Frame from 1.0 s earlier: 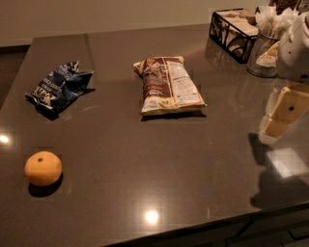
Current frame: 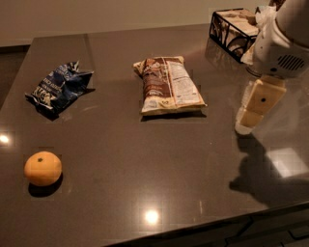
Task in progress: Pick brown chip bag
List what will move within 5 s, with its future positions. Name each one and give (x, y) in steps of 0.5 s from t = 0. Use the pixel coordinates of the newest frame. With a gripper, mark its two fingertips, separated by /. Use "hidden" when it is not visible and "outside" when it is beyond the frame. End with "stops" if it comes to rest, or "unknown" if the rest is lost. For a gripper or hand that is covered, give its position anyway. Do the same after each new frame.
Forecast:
brown chip bag: (169, 87) (169, 87) (169, 87) (169, 87) (169, 87) (169, 87) (169, 87) (168, 87) (167, 84) (161, 79) (154, 69)
robot gripper: (241, 131)/(242, 60) (213, 123)/(222, 61) (186, 111)/(205, 59) (169, 98)/(198, 58) (153, 92)/(196, 60) (150, 91)/(192, 64) (147, 91)/(188, 68) (147, 91)/(182, 72) (152, 90)/(173, 77) (152, 79)/(165, 71) (149, 67)/(161, 60)

